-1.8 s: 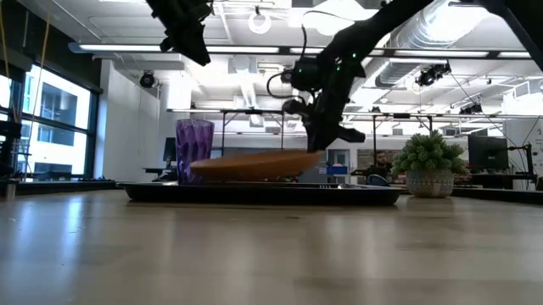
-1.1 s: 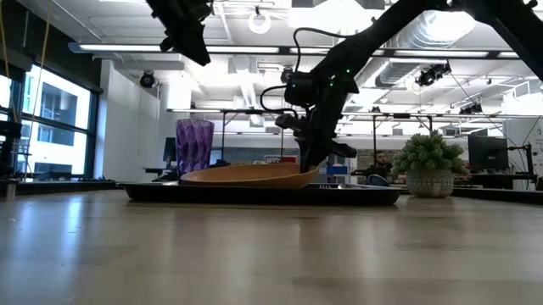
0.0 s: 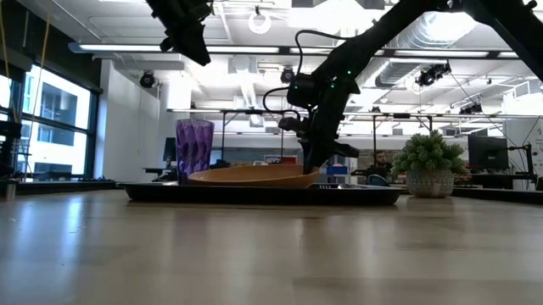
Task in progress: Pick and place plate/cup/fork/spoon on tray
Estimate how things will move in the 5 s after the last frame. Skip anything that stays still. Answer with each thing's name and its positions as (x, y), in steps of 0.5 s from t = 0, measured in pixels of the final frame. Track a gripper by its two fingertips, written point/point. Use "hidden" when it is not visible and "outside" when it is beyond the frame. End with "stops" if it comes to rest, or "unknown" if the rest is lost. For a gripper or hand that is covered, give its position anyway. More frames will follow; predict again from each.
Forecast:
robot's left gripper: (205, 65)/(208, 63) (205, 65)/(208, 63) (205, 65)/(208, 63) (205, 40)/(207, 36) (203, 26)/(204, 19) (182, 28)/(181, 19) (160, 49)/(158, 41) (147, 68)/(145, 60) (145, 81)/(142, 74) stops
robot's right gripper: (306, 177)/(306, 177) (304, 176)/(309, 178) (313, 167)/(318, 168) (280, 104)/(285, 107) outside outside outside outside outside outside outside

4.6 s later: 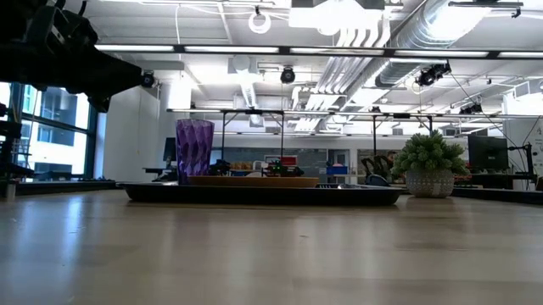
robot's right gripper: outside outside (390, 23)/(389, 29) (410, 20)/(408, 26) (418, 29)/(415, 35) (421, 47)/(418, 53) (422, 56)/(419, 62) stops

